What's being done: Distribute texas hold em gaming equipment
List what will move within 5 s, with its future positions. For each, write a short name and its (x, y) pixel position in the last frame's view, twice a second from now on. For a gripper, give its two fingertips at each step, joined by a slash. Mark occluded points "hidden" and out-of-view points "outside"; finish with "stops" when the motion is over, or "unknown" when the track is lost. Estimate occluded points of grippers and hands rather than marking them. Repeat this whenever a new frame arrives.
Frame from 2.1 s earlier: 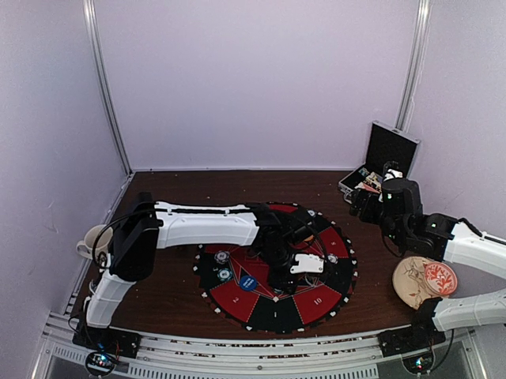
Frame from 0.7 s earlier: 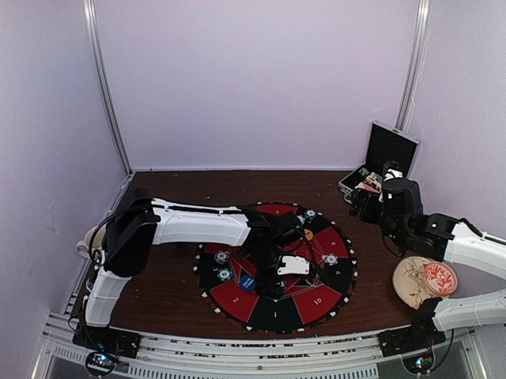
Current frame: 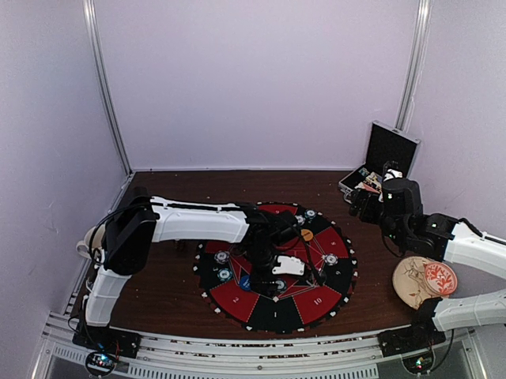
left gripper: (274, 293)/(276, 274) (243, 268)/(252, 255) (213, 243)/(228, 236) (184, 232)/(202, 223) (167, 229)/(187, 217) (166, 229)/(186, 216) (165, 228)/(185, 215) stops
right gripper: (352, 213)/(353, 193) (324, 225)/(322, 206) (297, 237)/(292, 218) (274, 268)/(265, 249) (265, 294)/(253, 275) (267, 298)/(254, 279) (268, 294)/(255, 276) (269, 294)/(257, 276) (271, 294)/(258, 277) (274, 293)/(263, 277) (277, 290)/(269, 280)

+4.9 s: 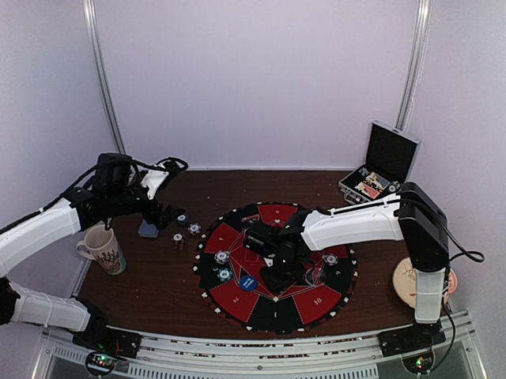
left gripper: (164, 228)/(184, 211) (164, 228)/(184, 211) (164, 228)/(184, 211) (164, 228)/(184, 211) (164, 228)/(184, 211) (164, 228)/(184, 211) (164, 228)/(184, 211) (164, 228)/(184, 211) (164, 228)/(184, 211) (163, 230)/(183, 215) (162, 238)/(183, 227)
right gripper: (277, 291)/(269, 280) (279, 288)/(271, 278) (302, 281)/(295, 270) (338, 276)/(332, 265) (346, 266)/(342, 255) (346, 265)/(341, 255) (346, 265)/(340, 254) (344, 261)/(336, 248) (340, 252)/(332, 235) (333, 229)/(328, 210) (329, 237)/(325, 217)

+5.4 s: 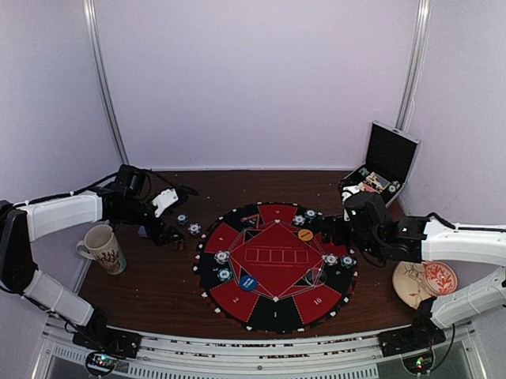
black and red poker chip stack: (178, 238) (178, 238) (178, 238) (178, 238) (178, 238) (177, 238) (176, 237) (177, 234) (193, 252) (200, 259) (205, 263)
left gripper: (162, 244)/(183, 236) (162, 250)/(181, 244) (164, 246)/(183, 240) (165, 246)/(183, 241) (166, 246)/(183, 241) (170, 241)/(183, 238) (170, 239)/(182, 237) (171, 238)/(183, 234) (187, 257)/(198, 249) (194, 265)/(205, 256) (199, 269)/(210, 260)

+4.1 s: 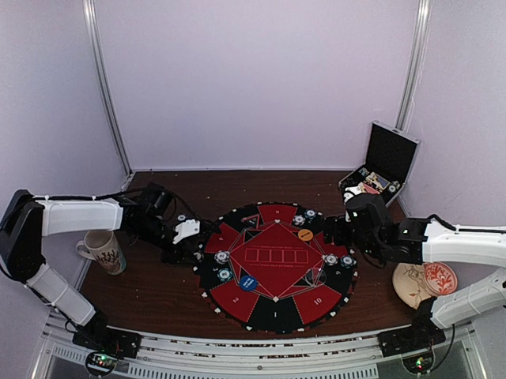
black and red poker chip stack: (197, 257) (202, 260) (206, 264) (208, 267) stops
left gripper: (191, 262)/(202, 253) (196, 266)/(206, 257) (200, 270)/(211, 261) (198, 271)/(210, 261) (185, 266)/(203, 257) (174, 260)/(195, 252) (169, 253)/(189, 245) (167, 251)/(187, 245) (167, 249)/(186, 243) (168, 247)/(184, 242) (172, 240)/(184, 236)

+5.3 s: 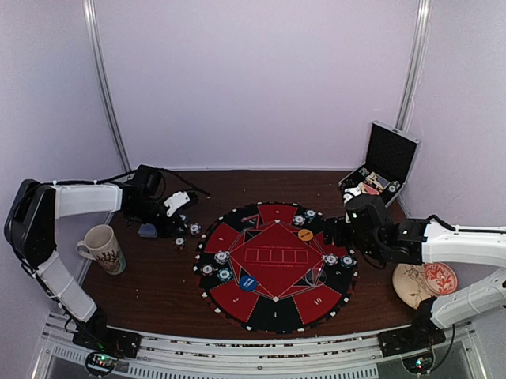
black and red poker chip stack: (179, 230) (236, 226) (273, 245) (282, 253) (282, 253) (282, 253) hidden hidden hidden hidden hidden
left gripper: (173, 233)/(186, 229) (231, 231)/(243, 226) (269, 251)/(279, 244) (277, 262)/(287, 252) (269, 248)/(285, 239) (188, 217)/(207, 206) (168, 230)/(187, 218) (167, 230)/(186, 216) stops
right gripper: (327, 242)/(323, 223) (332, 238)/(329, 218) (340, 233)/(339, 211) (342, 231)/(341, 209) (337, 235)/(335, 213) (294, 241)/(289, 222) (274, 260)/(267, 241) (274, 264)/(266, 246) (277, 264)/(269, 246) (280, 262)/(274, 248) (283, 258)/(276, 246)

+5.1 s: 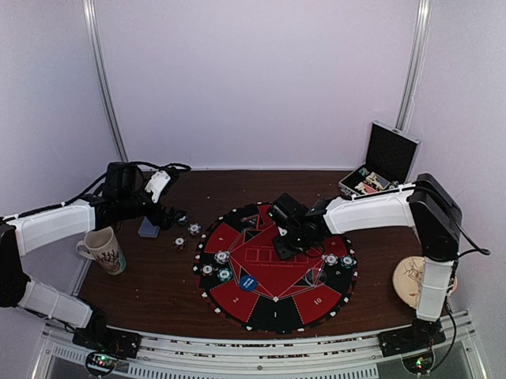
left gripper: (166, 229)/(186, 213) (166, 229)/(186, 213) (166, 229)/(186, 213) (166, 229)/(186, 213) (166, 229)/(186, 213) (166, 229)/(186, 213) (169, 232)/(188, 218) (170, 240)/(189, 230) (166, 248)/(186, 240) (167, 254)/(186, 248) (166, 256)/(185, 250)
right gripper: (283, 257)/(277, 245) (306, 226)/(301, 213) (314, 222)/(310, 209) (314, 232)/(308, 220) (315, 230)/(309, 218) (313, 228)/(306, 213) (311, 219)/(308, 200) (310, 243)/(304, 224) stops

